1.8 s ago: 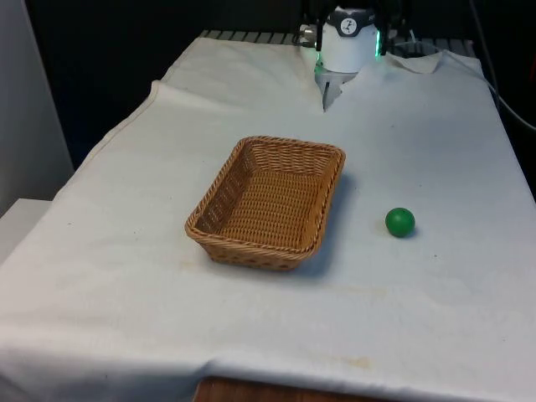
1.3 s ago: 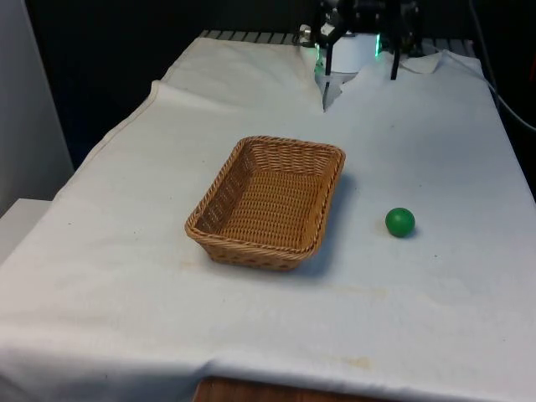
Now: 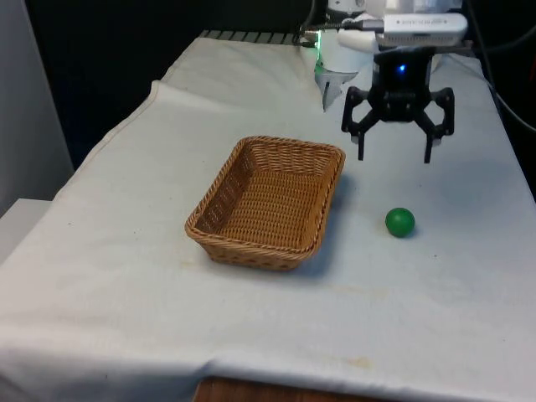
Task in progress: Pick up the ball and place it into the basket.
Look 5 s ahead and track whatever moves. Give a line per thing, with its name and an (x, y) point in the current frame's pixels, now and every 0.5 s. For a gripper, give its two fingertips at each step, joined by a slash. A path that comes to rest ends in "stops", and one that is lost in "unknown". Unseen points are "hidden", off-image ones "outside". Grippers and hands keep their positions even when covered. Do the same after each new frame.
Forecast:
green ball: (400, 222) (400, 222) (400, 222) (404, 222) (409, 212) (414, 196) (413, 176) (399, 152) (376, 133) (355, 119) (336, 122)
gripper: (361, 159)/(426, 162) (371, 190)/(436, 193) (377, 213)/(442, 217) (385, 223)/(436, 226) (391, 216)/(432, 218) (395, 202)/(433, 203) (394, 182)/(431, 183) (380, 159)/(418, 160) (356, 140)/(394, 141) (335, 126)/(373, 128) (318, 127)/(353, 130)

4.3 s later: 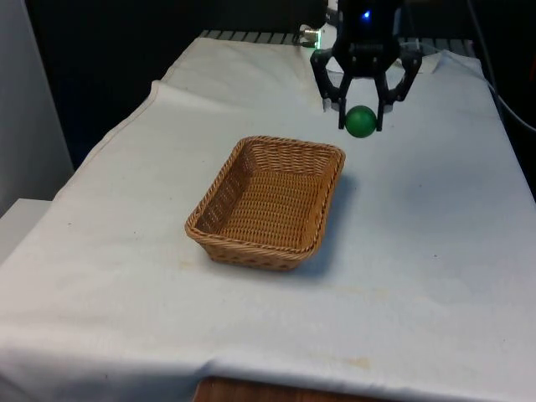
green ball: (361, 121) (346, 116) (322, 130) (296, 153) (287, 176) (281, 188) (263, 187) (250, 187) stops
gripper: (341, 128)/(379, 130) (327, 122)/(363, 125) (304, 135)/(338, 138) (279, 157)/(311, 162) (272, 179)/(302, 185) (261, 177)/(312, 186) (258, 162)/(315, 169) (264, 137)/(323, 142) (276, 121)/(337, 124) (290, 109)/(352, 109) (300, 100)/(361, 98)

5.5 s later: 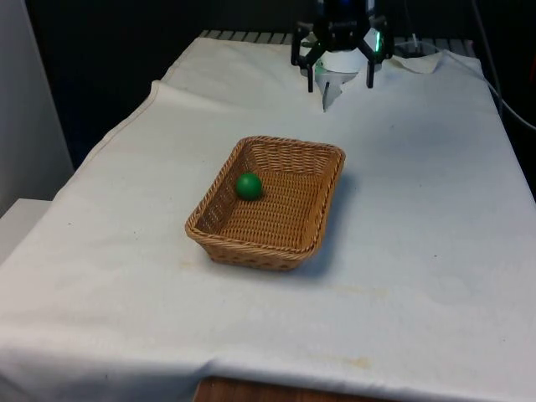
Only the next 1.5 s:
gripper: (311, 91)/(370, 87) (305, 85)/(364, 84) (296, 68)/(357, 69) (286, 47)/(348, 50)

